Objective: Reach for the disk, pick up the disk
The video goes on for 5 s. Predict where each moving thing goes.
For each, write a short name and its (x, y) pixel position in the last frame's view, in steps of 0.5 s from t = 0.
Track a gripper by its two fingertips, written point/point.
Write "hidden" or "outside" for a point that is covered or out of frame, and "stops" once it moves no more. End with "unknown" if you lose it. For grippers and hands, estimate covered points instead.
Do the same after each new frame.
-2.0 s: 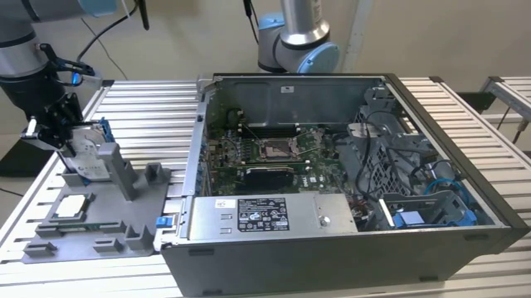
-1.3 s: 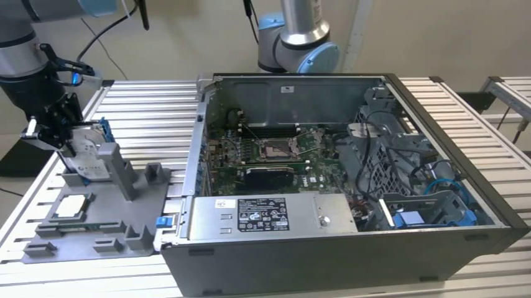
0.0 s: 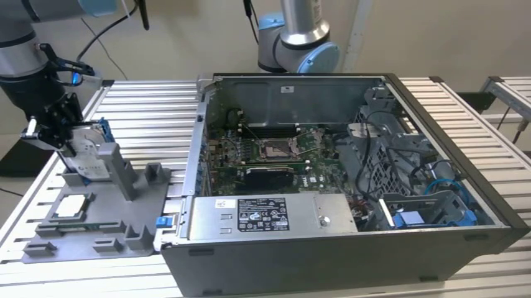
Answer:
hard disk in blue caddy: (90, 153) (89, 153) (89, 153) (89, 153) (90, 152) (89, 152) (88, 151) (87, 149) (86, 147) (85, 145) (84, 143)
gripper: (74, 152)/(74, 152) (74, 152)/(74, 152) (74, 152)/(74, 152) (73, 153)/(73, 153) (74, 151)/(74, 151) (74, 150)/(74, 150) (73, 149)/(73, 149) (72, 147)/(72, 147) (71, 145)/(71, 145) (69, 143)/(69, 143) (68, 141)/(68, 141)

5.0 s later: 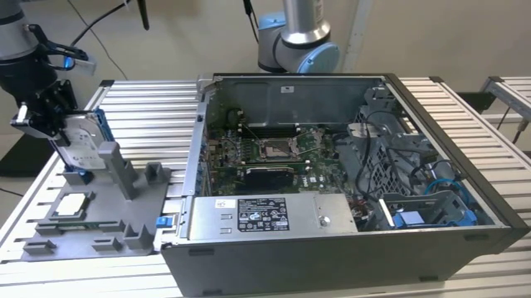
hard disk in blue caddy: (84, 143) (83, 141) (81, 139) (80, 137) (80, 135) (79, 134) (79, 133) (79, 132) (78, 131) stops
gripper: (68, 141)/(68, 141) (67, 139)/(67, 139) (65, 137)/(65, 137) (64, 134)/(64, 134) (62, 132)/(62, 132) (62, 131)/(62, 131) (61, 131)/(61, 131) (61, 130)/(61, 130) (60, 128)/(60, 128) (58, 126)/(58, 126) (57, 124)/(57, 124)

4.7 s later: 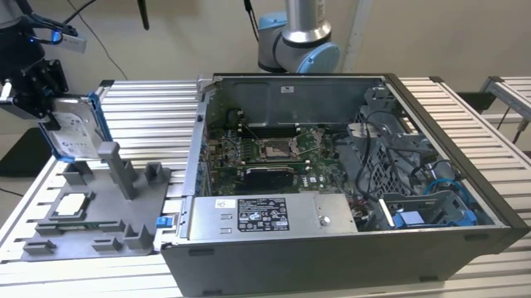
hard disk in blue caddy: (77, 129) (76, 127) (75, 125) (74, 122) (72, 118) (71, 117) (70, 114) (68, 110) (66, 107) (64, 102) (61, 97)
gripper: (58, 125)/(58, 125) (57, 123)/(57, 123) (56, 121)/(56, 121) (54, 119)/(54, 119) (53, 117)/(53, 117) (51, 114)/(51, 114) (50, 112)/(50, 112) (47, 109)/(47, 109) (45, 104)/(45, 104) (42, 99)/(42, 99) (41, 95)/(41, 95)

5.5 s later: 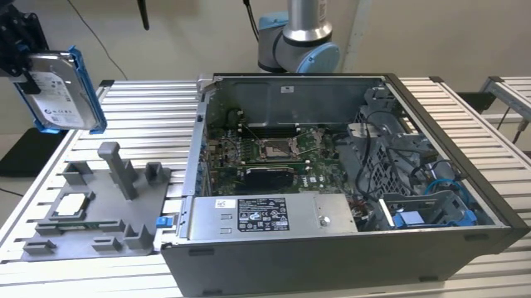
hard disk in blue caddy: (59, 91) (54, 81) (49, 71) (45, 61) (41, 53) (38, 47) (37, 44) (38, 44) (40, 44) stops
gripper: (38, 89)/(38, 89) (35, 82)/(35, 82) (29, 72)/(29, 72) (21, 59)/(21, 59) (15, 49)/(15, 49) (11, 43)/(11, 43) (11, 43)/(11, 43) (11, 43)/(11, 43) (14, 43)/(14, 43) stops

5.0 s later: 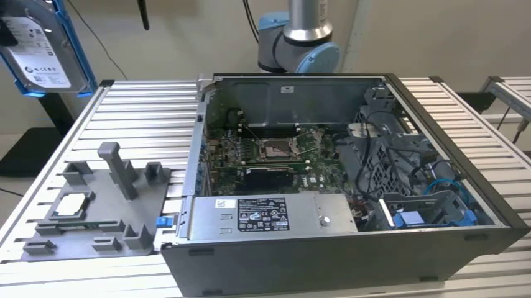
hard disk in blue caddy: (42, 44) (47, 44) (51, 44) (56, 44) (61, 44) (67, 44) (73, 44) (80, 44) (86, 44) (92, 44) (99, 44)
gripper: (16, 43)/(16, 43) (20, 42)/(20, 42) (25, 42)/(25, 42) (30, 42)/(30, 42) (37, 42)/(37, 42) (43, 42)/(43, 42) (50, 42)/(50, 42) (56, 42)/(56, 42) (63, 42)/(63, 42) (69, 42)/(69, 42) (76, 42)/(76, 42)

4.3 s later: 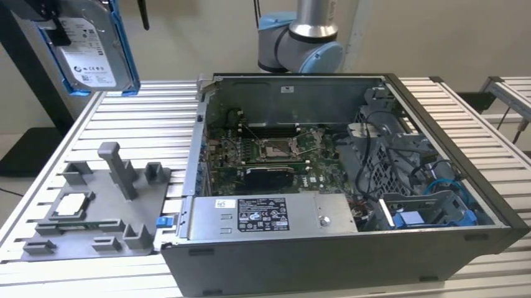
hard disk in blue caddy: (90, 44) (97, 44) (104, 44) (111, 44) (118, 44) (126, 44) (136, 44) (145, 44) (155, 44) (164, 44) (173, 44)
gripper: (67, 42)/(67, 42) (73, 42)/(73, 42) (80, 42)/(80, 42) (87, 42)/(87, 42) (96, 42)/(96, 42) (105, 42)/(105, 42) (115, 42)/(115, 42) (125, 42)/(125, 42) (135, 41)/(135, 41) (145, 41)/(145, 41) (155, 41)/(155, 41)

